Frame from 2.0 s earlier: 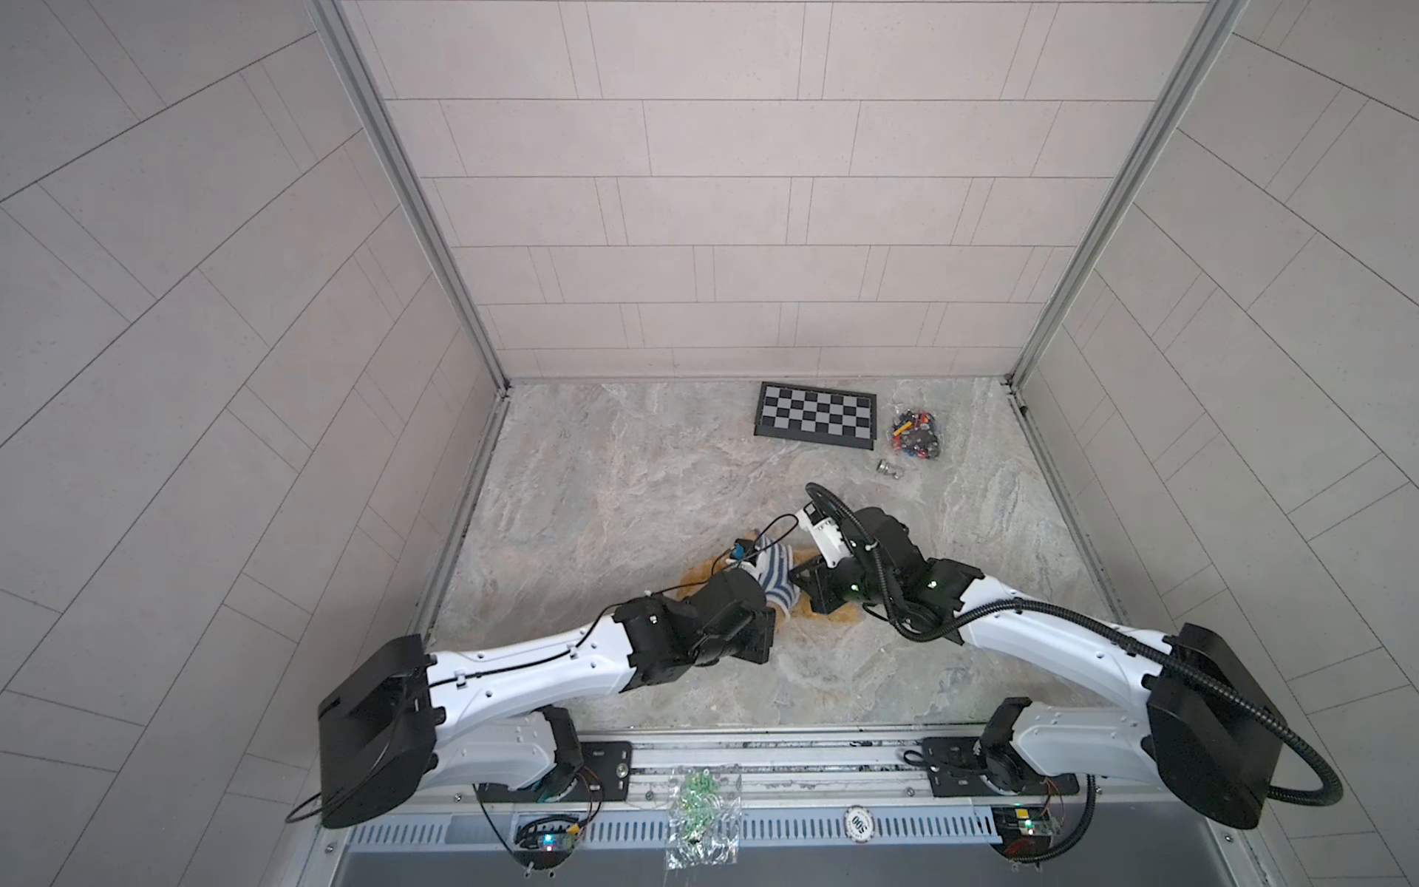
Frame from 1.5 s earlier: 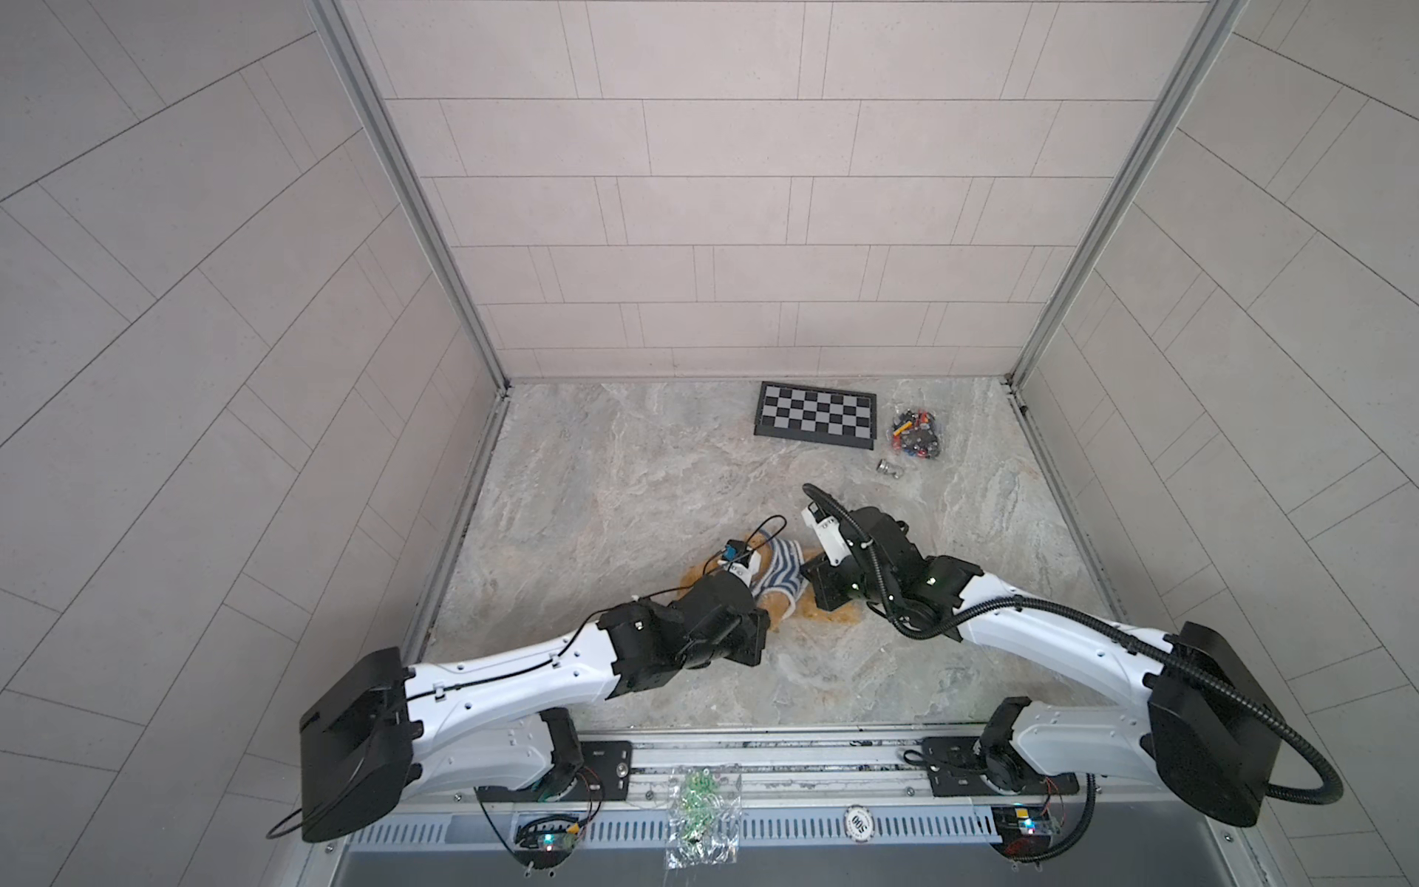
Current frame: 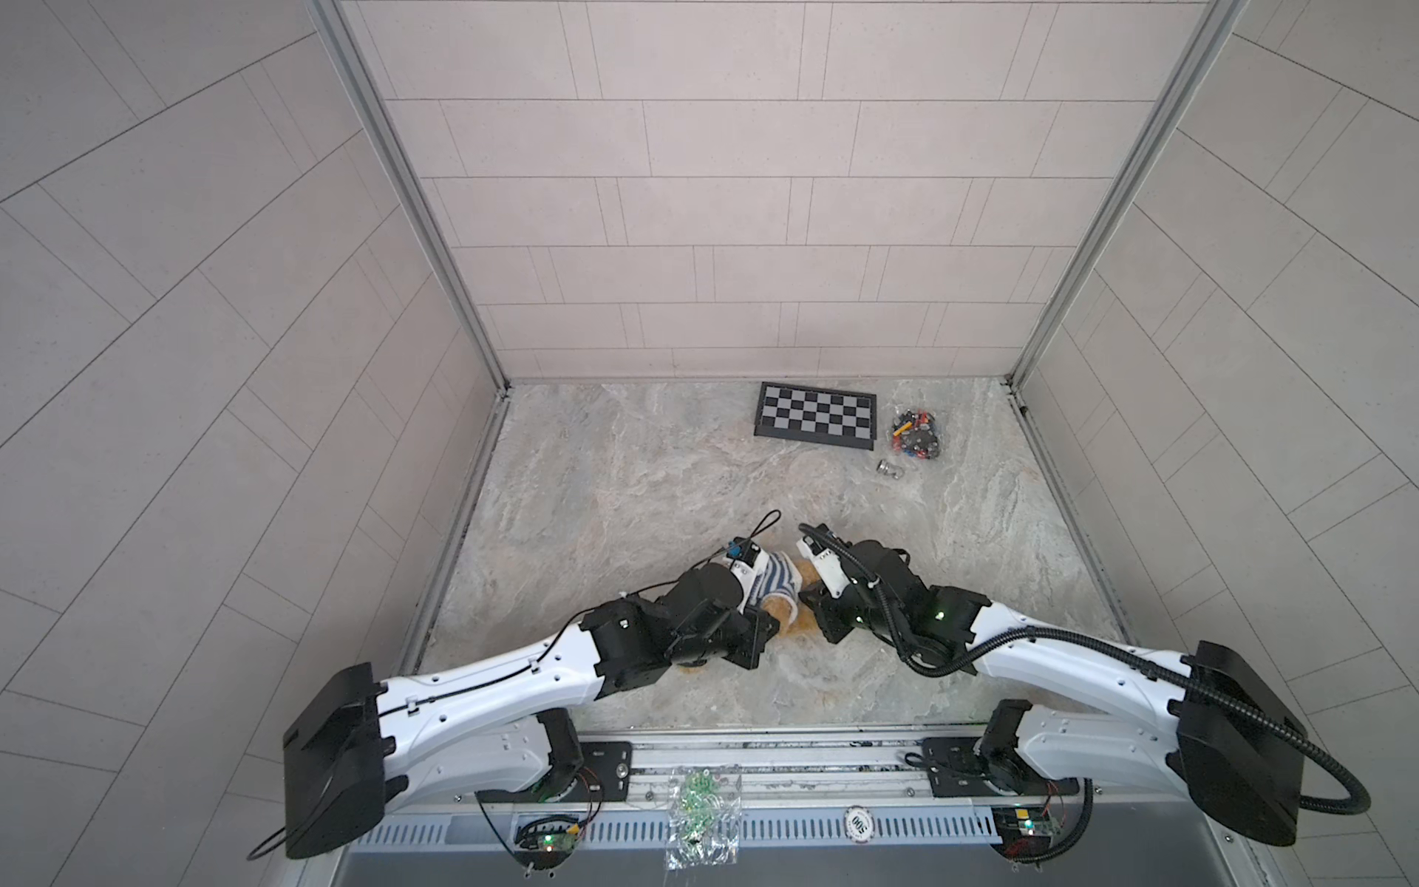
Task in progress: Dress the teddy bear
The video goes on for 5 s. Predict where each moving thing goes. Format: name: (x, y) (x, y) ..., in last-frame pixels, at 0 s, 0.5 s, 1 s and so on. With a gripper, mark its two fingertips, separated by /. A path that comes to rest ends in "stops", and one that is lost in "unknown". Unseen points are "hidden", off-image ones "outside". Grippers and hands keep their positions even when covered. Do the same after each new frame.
brown teddy bear: (772, 588) (768, 591) (767, 598) (767, 596) (767, 594) (767, 594) (767, 594) (765, 592) (757, 580) (752, 568) (749, 563)
blue and white striped sweater: (774, 579) (770, 577) (767, 579) (768, 576) (769, 578) (769, 581) (769, 583) (765, 583) (755, 573) (752, 565) (747, 554)
left gripper: (778, 625)/(767, 612) (771, 617)/(761, 605) (777, 610)/(768, 600) (783, 609)/(774, 599) (764, 600)/(759, 591) (754, 594)/(752, 583) (745, 590)/(745, 577) (741, 590)/(741, 577) (739, 590)/(736, 577) stops
right gripper: (800, 597)/(807, 588) (789, 608)/(802, 591) (777, 626)/(793, 602) (785, 610)/(793, 594) (788, 600)/(794, 589) (787, 599)/(794, 588) (787, 599)/(794, 588) (787, 592)/(794, 581) (772, 559)/(780, 549) (767, 539)/(776, 528) (814, 532)/(836, 514)

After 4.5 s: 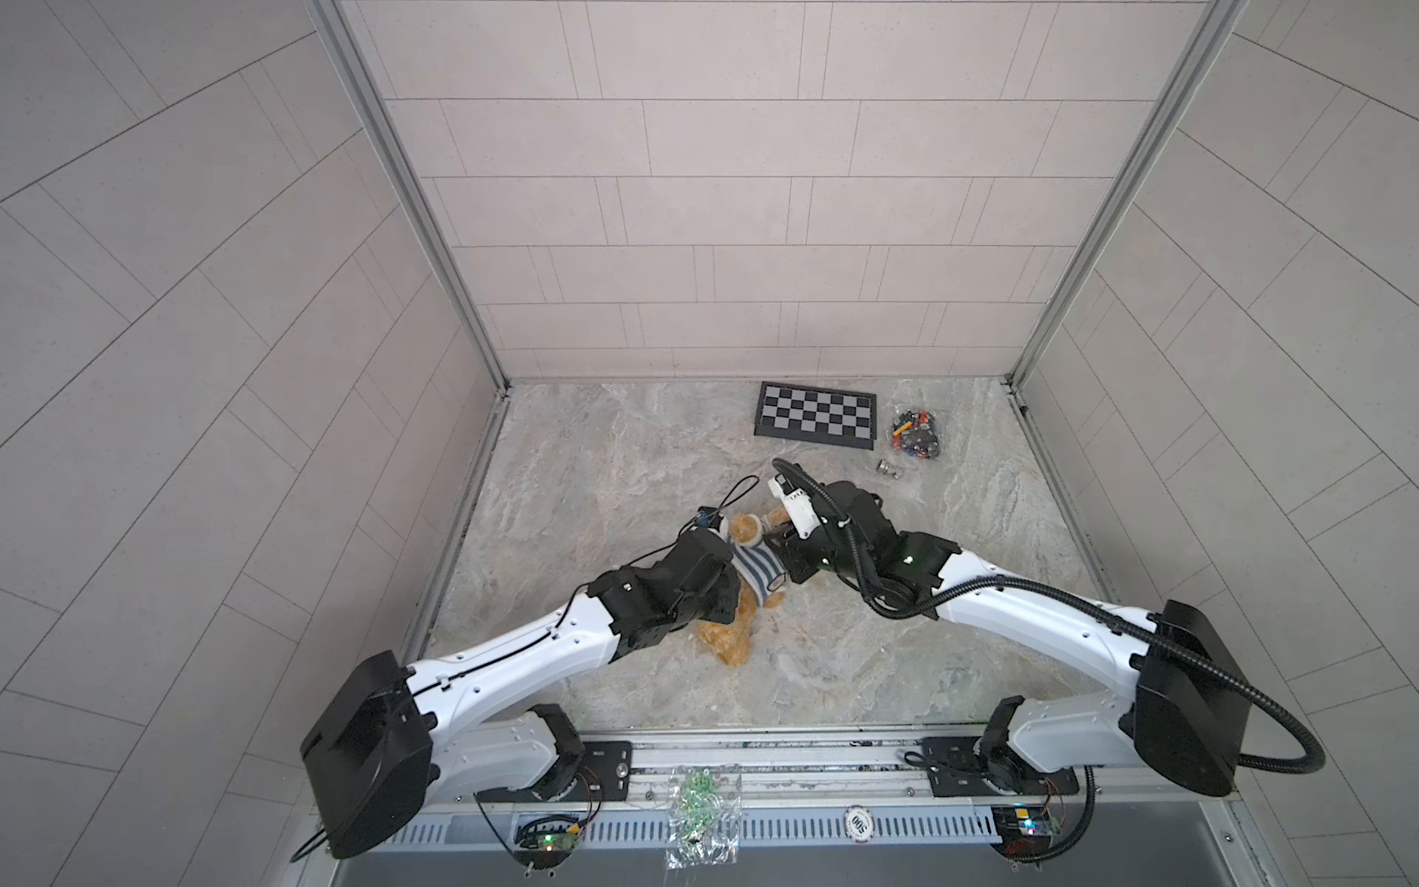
right gripper: (767, 539)/(776, 528) (814, 532)/(836, 514) (783, 534)/(798, 523) (784, 536)/(797, 526) (786, 538)/(796, 530) (789, 546)/(798, 537) stops

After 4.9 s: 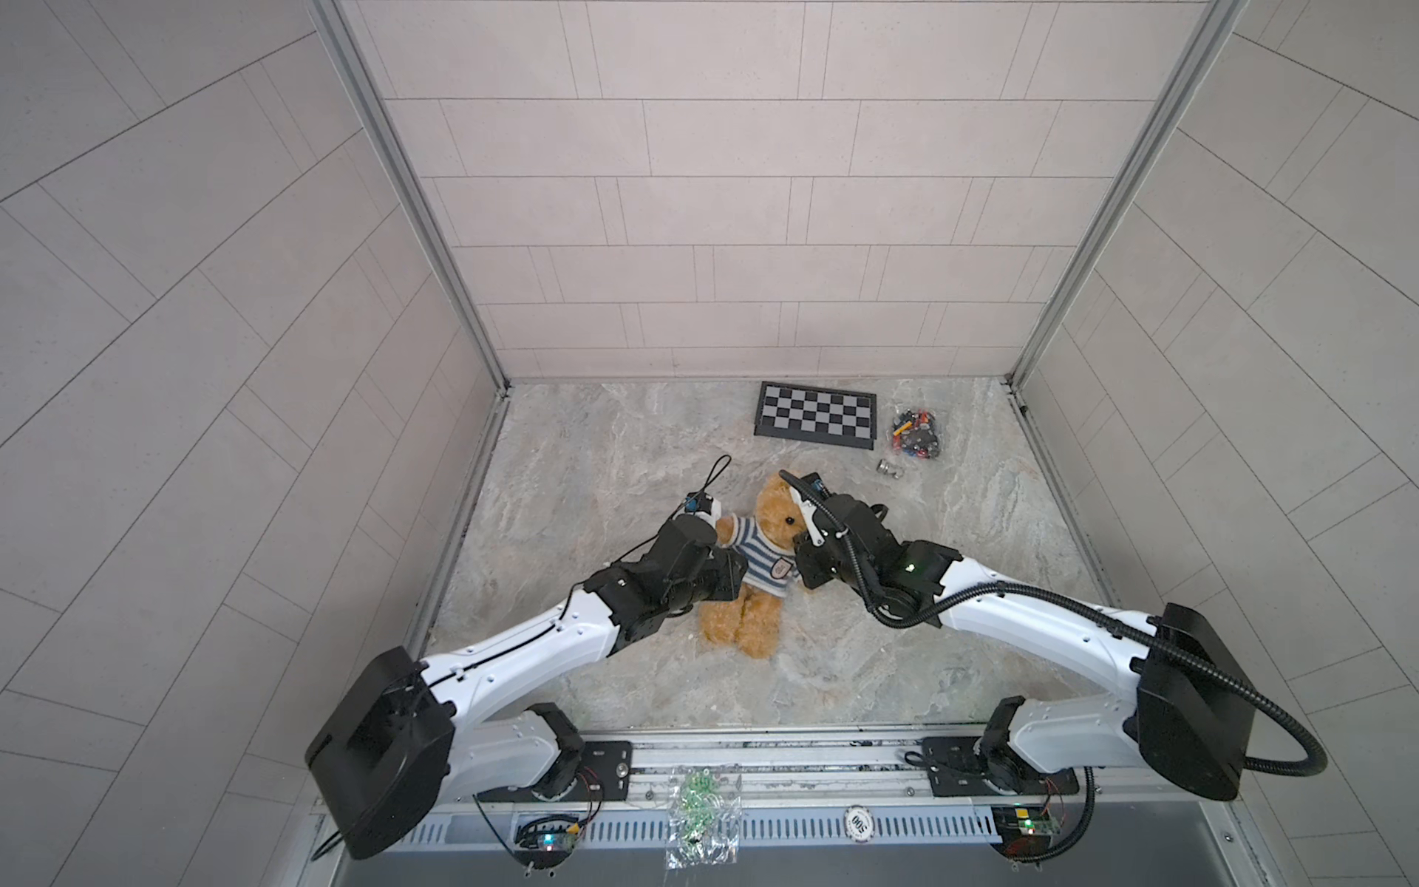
brown teddy bear: (758, 561) (780, 555) (787, 547) (790, 541) (783, 543) (764, 549) (746, 564) stops
blue and white striped sweater: (760, 559) (777, 553) (784, 545) (787, 540) (784, 541) (767, 547) (751, 563) stops
left gripper: (745, 570)/(741, 554) (742, 567)/(740, 551) (750, 559)/(746, 542) (780, 547)/(773, 533) (777, 556)/(770, 540) (754, 572)/(749, 557) (737, 579)/(735, 563) (737, 565)/(737, 548) stops
right gripper: (792, 546)/(800, 534) (814, 559)/(829, 547) (829, 584)/(850, 570) (819, 585)/(836, 574) (811, 582)/(826, 571) (799, 575)/(811, 564) (786, 575)/(797, 564) stops

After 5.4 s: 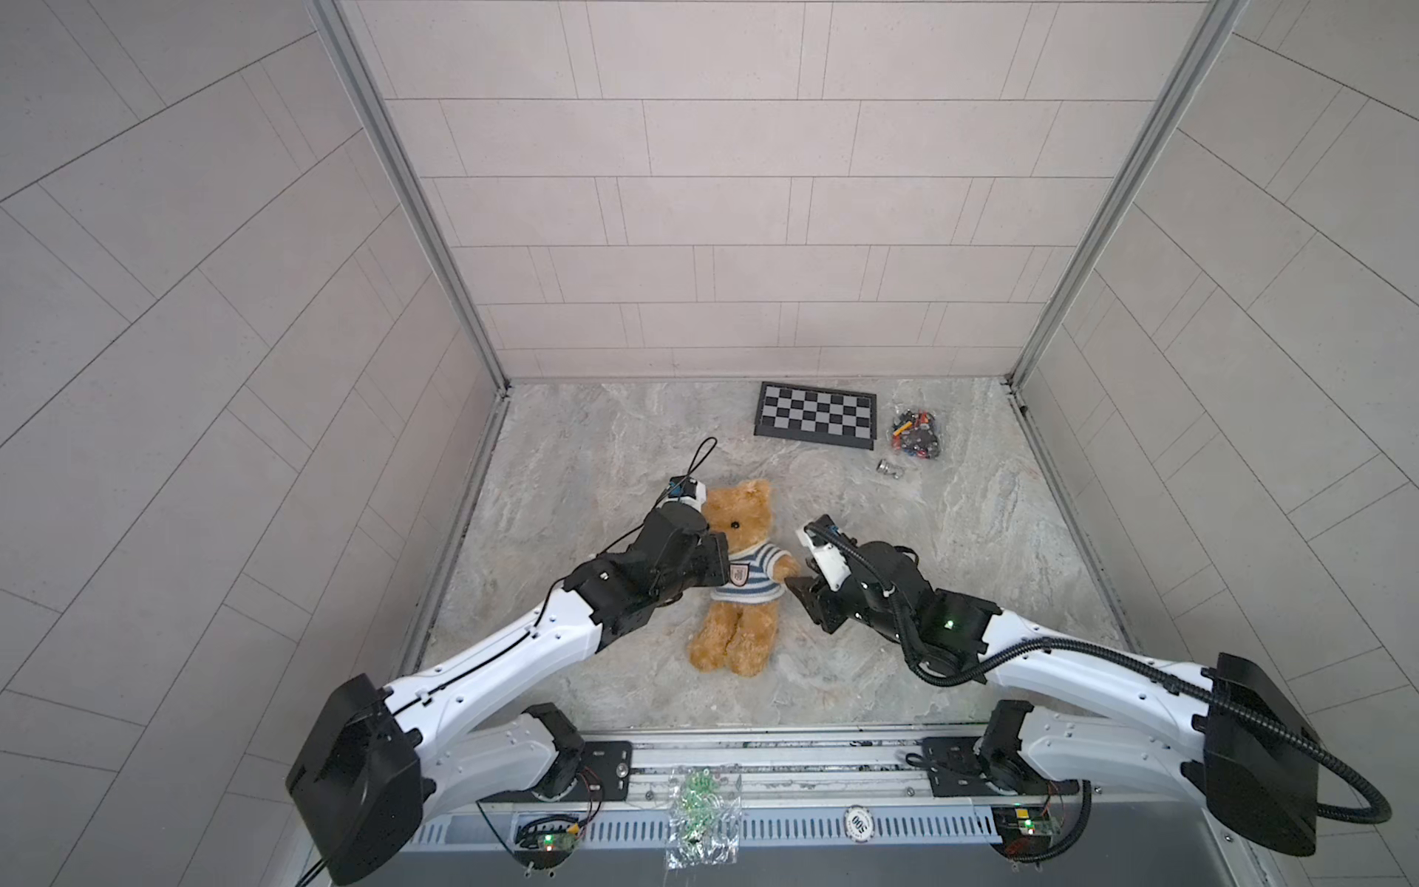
right gripper: (785, 581)/(798, 570) (766, 570)/(780, 559) (787, 570)/(805, 559) (759, 542)/(777, 533) (753, 539)/(770, 530) (752, 543)/(768, 532) (754, 547)/(770, 536) (769, 556)/(783, 545) (783, 565)/(796, 554) (783, 543)/(798, 534) (816, 538)/(843, 527)

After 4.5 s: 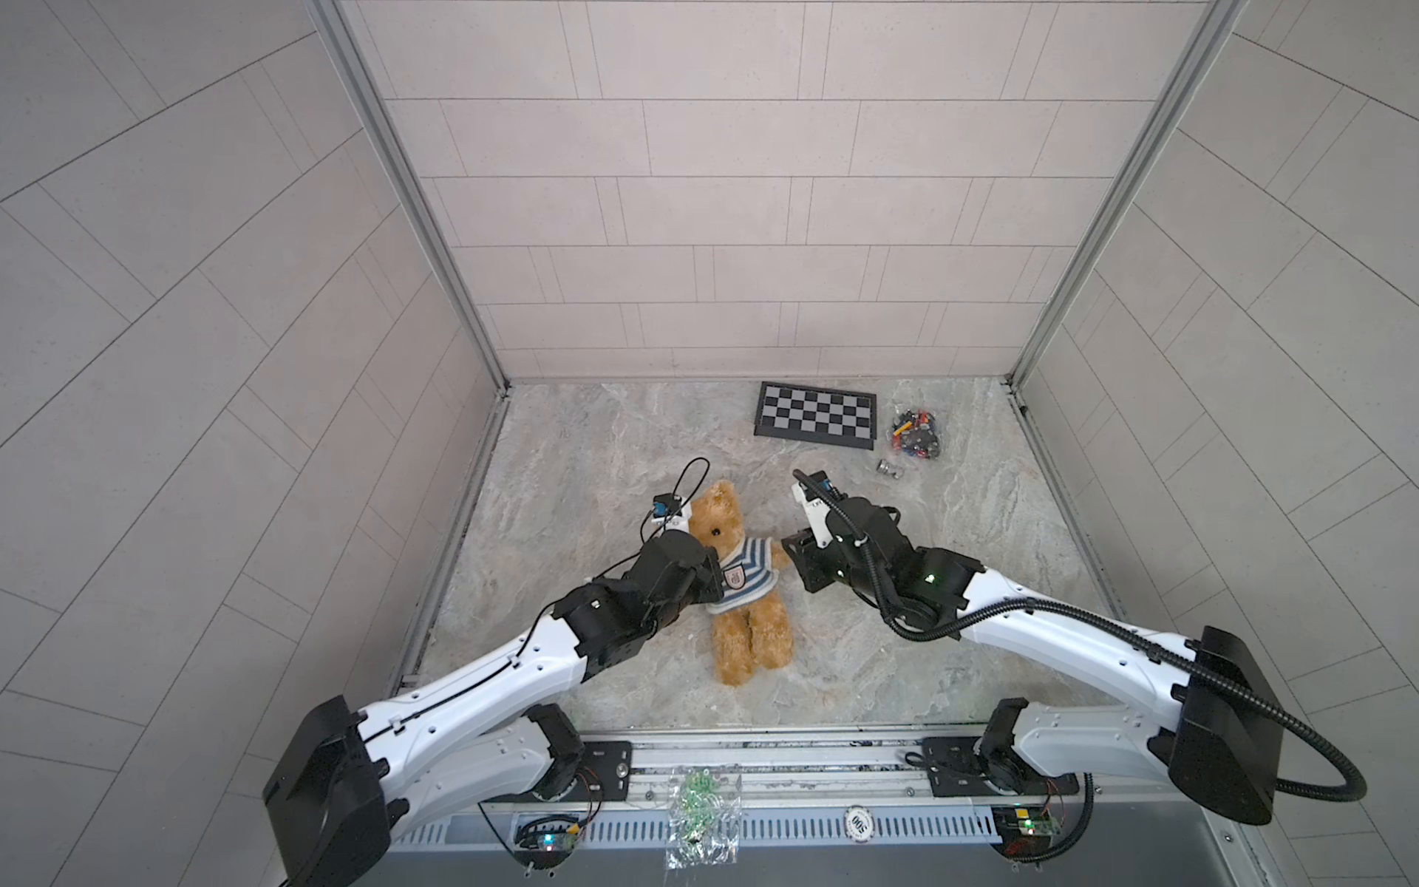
brown teddy bear: (736, 577) (738, 569) (742, 562) (720, 550) stops
blue and white striped sweater: (738, 574) (742, 569) (748, 562) (725, 549) stops
left gripper: (723, 585)/(718, 568) (739, 574)/(737, 558) (757, 567)/(755, 551) (755, 565)/(755, 548) (724, 554)/(700, 547) (655, 527)/(571, 551) (628, 518)/(540, 538) (617, 513)/(534, 528) (616, 505)/(536, 518) (617, 498)/(537, 507) (609, 493)/(536, 504)
right gripper: (783, 543)/(798, 534) (816, 538)/(843, 527) (840, 530)/(874, 520) (857, 526)/(894, 515) (872, 524)/(925, 519) (914, 531)/(974, 526) (922, 528)/(987, 526) (922, 517)/(989, 520) (921, 508)/(988, 512) (920, 496)/(987, 500) (915, 494)/(982, 497)

